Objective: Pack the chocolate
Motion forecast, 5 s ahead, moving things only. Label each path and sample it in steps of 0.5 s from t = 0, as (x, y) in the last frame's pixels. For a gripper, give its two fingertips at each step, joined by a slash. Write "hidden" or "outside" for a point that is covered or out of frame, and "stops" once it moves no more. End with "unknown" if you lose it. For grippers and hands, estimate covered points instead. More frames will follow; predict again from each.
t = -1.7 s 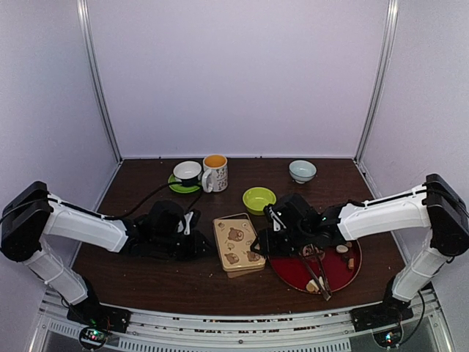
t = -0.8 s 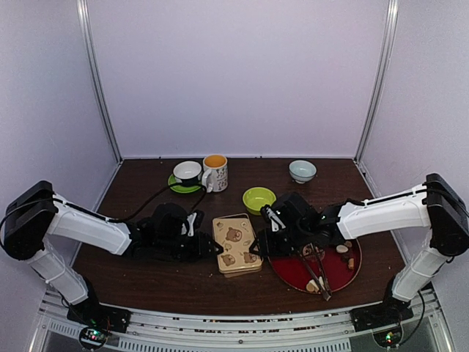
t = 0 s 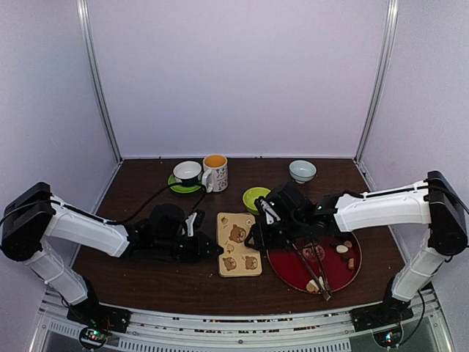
tan tin lid with bear pictures: (239, 244) (237, 241) (235, 239) (233, 238) (234, 237) (237, 236) (237, 235) (235, 236) (230, 239) (226, 244) (225, 250)
tan rectangular tin base: (239, 246) (237, 244) (235, 243) (233, 243) (234, 242) (237, 241) (237, 241) (235, 241) (230, 245) (226, 250) (225, 255)
left gripper: (223, 252)/(224, 249) (222, 249)/(222, 245) (219, 244)/(219, 240) (214, 242)/(214, 238) (213, 238)/(213, 234) (214, 231)/(214, 228) (220, 222)/(220, 218) (224, 213)/(224, 210) (221, 216)/(222, 213) (216, 226)/(217, 223) (210, 233)/(211, 230)
right gripper: (245, 246)/(244, 242) (246, 244)/(245, 241) (245, 242)/(244, 238) (243, 241)/(242, 237) (243, 235)/(242, 231) (244, 228)/(242, 224) (241, 225)/(240, 222) (237, 225)/(236, 222) (230, 228)/(229, 225) (224, 230)/(223, 227) (225, 228)/(224, 224)

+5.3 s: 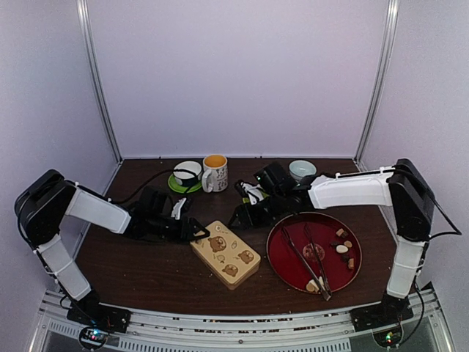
left gripper: (209, 235)/(210, 232) (211, 234)/(212, 231) (212, 231)/(212, 229) (212, 231)/(212, 228) (212, 230)/(212, 227) (209, 232)/(209, 229) (206, 237)/(206, 234) (201, 247)/(202, 244) (197, 254)/(198, 250) (194, 251)/(195, 247) (192, 251)/(193, 248)
right gripper: (229, 228)/(228, 224) (248, 256)/(246, 252) (247, 257)/(246, 253) (245, 257)/(243, 253) stops

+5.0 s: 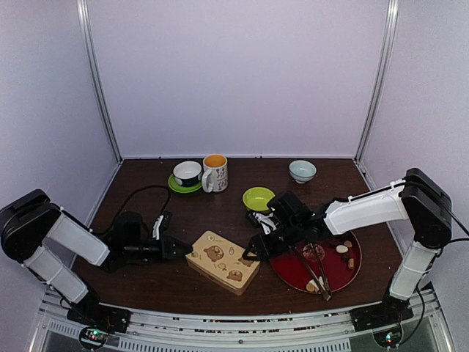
tan tin lid with bear pictures: (222, 259) (219, 258) (215, 256) (215, 256) (215, 256) (215, 256) (215, 256) (215, 256) (215, 256) (217, 255) (224, 248)
tan rectangular tin base: (222, 264) (219, 263) (215, 261) (215, 261) (215, 261) (215, 261) (215, 261) (215, 261) (215, 261) (217, 261) (224, 254)
left gripper: (192, 252)/(193, 248) (188, 251)/(188, 247) (183, 249)/(183, 245) (188, 239)/(188, 236) (192, 235)/(193, 231) (193, 240)/(193, 237) (191, 252)/(191, 248) (189, 265)/(189, 261) (187, 275)/(187, 271) (187, 270)/(188, 265) (204, 238)/(204, 233)
right gripper: (243, 259)/(242, 255) (246, 256)/(245, 252) (249, 251)/(248, 247) (247, 250)/(245, 246) (242, 250)/(241, 247) (236, 252)/(234, 249) (236, 247)/(235, 244) (242, 235)/(241, 231) (247, 228)/(245, 224) (245, 251)/(242, 246) (254, 270)/(250, 265)

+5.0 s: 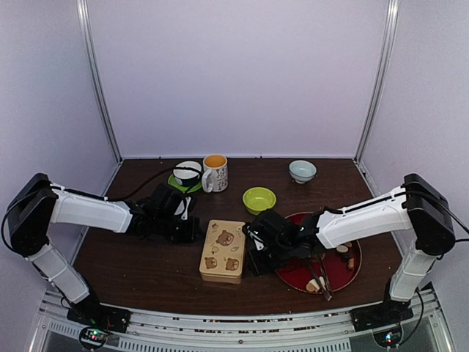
left gripper: (204, 238)/(204, 233) (208, 238)/(208, 234) (214, 238)/(214, 234) (216, 241)/(216, 238) (217, 254)/(217, 250) (213, 266)/(214, 263) (203, 261)/(203, 258) (183, 239)/(183, 235) (148, 194)/(148, 190) (132, 183)/(132, 175) (123, 185)/(121, 177)
right gripper: (252, 271)/(248, 266) (250, 255)/(248, 251) (244, 240)/(243, 236) (237, 234)/(236, 231) (235, 252)/(235, 249) (240, 262)/(240, 259) (250, 255)/(249, 251) (283, 228)/(282, 224) (356, 177)/(356, 171) (343, 189)/(344, 180) (357, 192)/(359, 181)

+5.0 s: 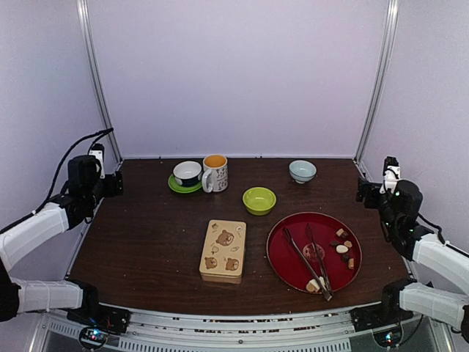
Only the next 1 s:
left gripper: (122, 184)/(121, 176) (125, 202)/(124, 194) (126, 209)/(125, 201)
right gripper: (357, 191)/(359, 180) (354, 194)/(356, 183) (350, 200)/(351, 190)

